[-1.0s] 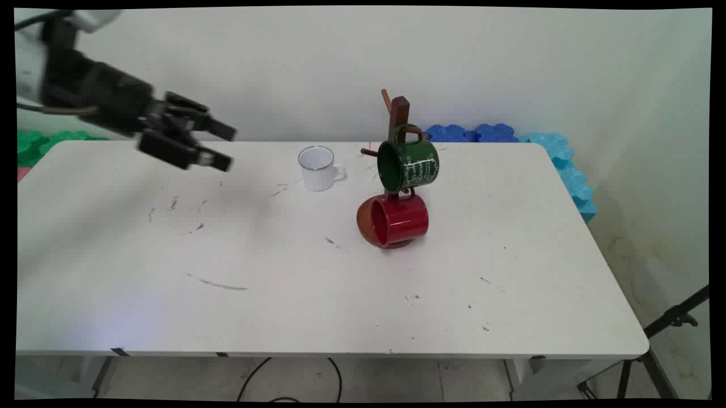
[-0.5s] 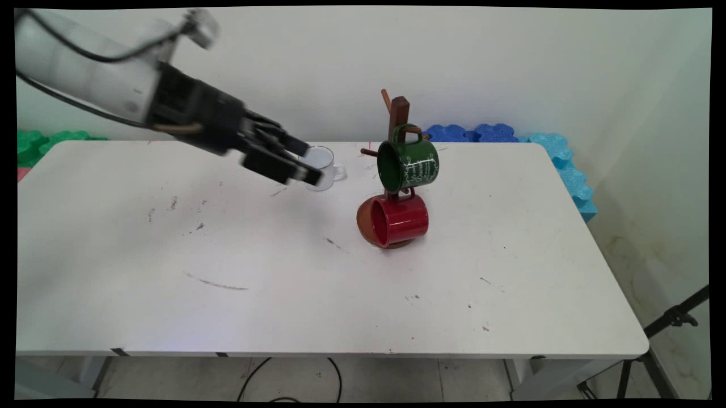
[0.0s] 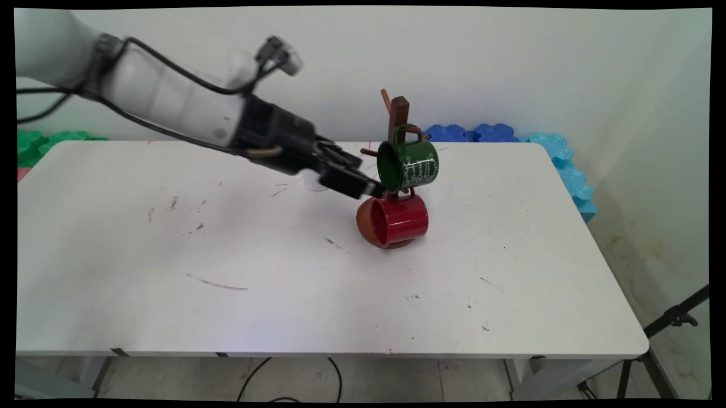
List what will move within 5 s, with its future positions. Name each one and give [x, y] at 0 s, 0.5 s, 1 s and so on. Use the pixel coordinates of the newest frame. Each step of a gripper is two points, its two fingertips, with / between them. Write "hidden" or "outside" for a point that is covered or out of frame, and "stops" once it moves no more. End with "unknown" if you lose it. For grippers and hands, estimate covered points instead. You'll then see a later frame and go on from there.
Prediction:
green mug with white pattern: [408, 162] [408, 162] [408, 161] [410, 161] [418, 162] [426, 161] [429, 160] [426, 160] [417, 162] [408, 165] [383, 159]
black robot gripper: [361, 163]/[382, 190] [401, 175]/[424, 198] [413, 177]/[436, 201] [420, 178]/[441, 198] [431, 182]/[440, 191] [436, 183]/[439, 188] [438, 179]/[441, 184] [436, 177]/[438, 182] [426, 181]/[428, 185] [417, 184]/[418, 189] [387, 181]/[386, 185]

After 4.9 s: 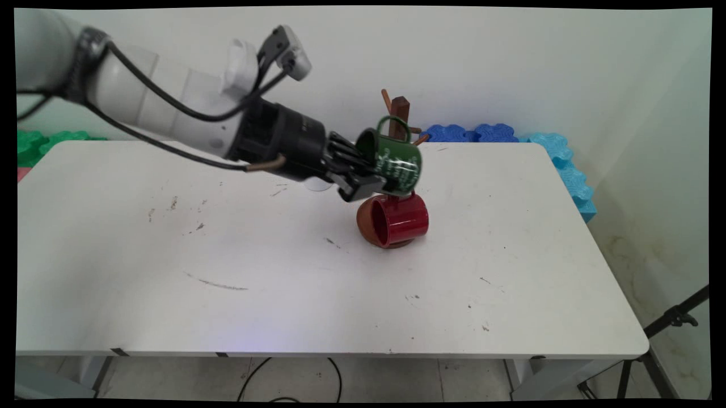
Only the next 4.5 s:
green mug with white pattern: [389, 159] [342, 162] [295, 185] [275, 217] [269, 240] [273, 252] [279, 257] [285, 258] [289, 260] [292, 265]
black robot gripper: [394, 180]/[394, 185] [341, 185]/[340, 190] [290, 209]/[288, 213] [269, 238]/[267, 243] [263, 260]/[261, 264] [268, 271]/[265, 275] [274, 276]/[272, 281] [280, 278]/[278, 282] [284, 278]/[281, 284] [284, 270]/[276, 292]

